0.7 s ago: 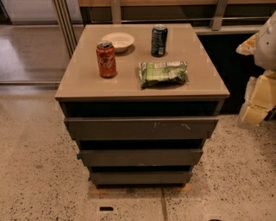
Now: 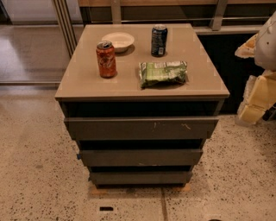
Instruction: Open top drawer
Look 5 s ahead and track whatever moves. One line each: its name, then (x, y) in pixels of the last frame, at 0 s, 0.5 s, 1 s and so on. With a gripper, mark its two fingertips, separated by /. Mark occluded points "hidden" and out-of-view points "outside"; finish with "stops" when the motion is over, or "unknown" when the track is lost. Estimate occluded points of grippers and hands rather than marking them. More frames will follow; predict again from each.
robot gripper: (235, 54)/(242, 124) (220, 76)/(223, 122) (204, 98)/(205, 120) (194, 113)/(193, 118) (192, 119)/(191, 124) (188, 126)/(187, 131) (183, 125)/(181, 138) (180, 118)/(176, 147) (180, 106)/(173, 155) (171, 108)/(167, 155) (168, 109)/(165, 155)

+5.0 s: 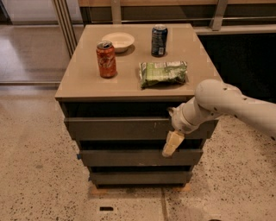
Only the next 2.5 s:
gray top drawer: (141, 127) (141, 127) (141, 128) (141, 130) (142, 134) (142, 137)
robot gripper: (168, 109)/(165, 155) (168, 111)/(166, 156) (169, 113)/(169, 158) (169, 116)/(173, 161) (171, 122)/(178, 167) (173, 126)/(182, 172)

